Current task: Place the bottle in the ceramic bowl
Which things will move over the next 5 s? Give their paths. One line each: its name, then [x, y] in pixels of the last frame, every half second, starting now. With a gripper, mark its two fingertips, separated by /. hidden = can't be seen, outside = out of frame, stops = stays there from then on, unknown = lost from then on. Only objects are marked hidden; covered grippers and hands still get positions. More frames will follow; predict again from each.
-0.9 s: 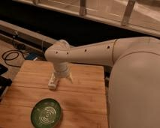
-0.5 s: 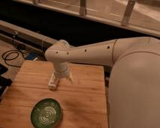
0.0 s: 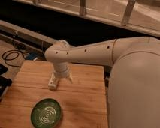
robot's right gripper: [57, 84]/[72, 82] [57, 84]/[72, 82] [57, 84]/[72, 82] [55, 80]/[70, 78] [47, 69]/[62, 66] [47, 68]/[61, 65] [51, 73]/[65, 71] [46, 76]/[59, 74] [47, 80]/[60, 78] [50, 81]/[57, 80] [53, 81]/[54, 81]

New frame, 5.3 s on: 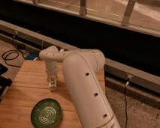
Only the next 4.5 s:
small white labeled bottle: [52, 80] [53, 75] [58, 67] [56, 73] [54, 79] [53, 87] [52, 96] [49, 105] stops
robot's right gripper: [53, 81]/[54, 81] [54, 76]/[55, 76] [58, 70]/[59, 70] [58, 78]/[59, 78] [56, 81]/[57, 81] [56, 82]/[57, 82] [52, 100]/[53, 100] [49, 107]/[50, 107] [44, 108]/[55, 105] [40, 109]/[58, 104]

